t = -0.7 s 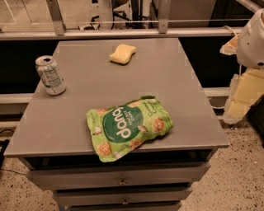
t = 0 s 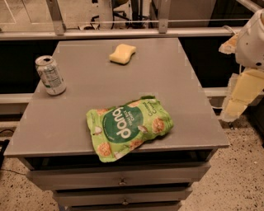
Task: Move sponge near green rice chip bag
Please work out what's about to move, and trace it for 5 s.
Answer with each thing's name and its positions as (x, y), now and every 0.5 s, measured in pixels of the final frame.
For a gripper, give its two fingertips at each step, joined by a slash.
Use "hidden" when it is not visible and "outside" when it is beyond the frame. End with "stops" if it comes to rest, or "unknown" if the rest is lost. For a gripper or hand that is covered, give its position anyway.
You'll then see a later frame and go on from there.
robot gripper with yellow fingers: (226, 120)/(220, 49) (205, 103)/(204, 42) (184, 86)/(188, 34) (169, 73)/(177, 28) (164, 70)/(176, 27) (156, 67)/(171, 27) (142, 65)/(158, 29) (127, 63)/(145, 32) (120, 63)/(137, 36) (117, 64)/(132, 41) (119, 61)/(127, 47)

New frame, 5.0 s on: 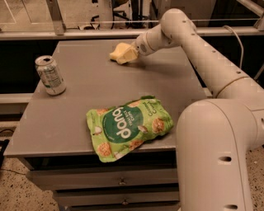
yellow sponge: (123, 53) (126, 52) (134, 47) (142, 44) (145, 47) (160, 55) (175, 67) (183, 79) (182, 90) (180, 97) (180, 94)
robot gripper with yellow fingers: (119, 61)/(127, 47) (124, 60)/(131, 46) (133, 57)/(139, 40) (142, 54)/(147, 36) (146, 57)/(151, 39) (163, 65)/(166, 45) (178, 79)/(180, 56) (188, 92)/(186, 67) (190, 102)/(183, 76) (190, 109)/(180, 83) (189, 106)/(179, 79)

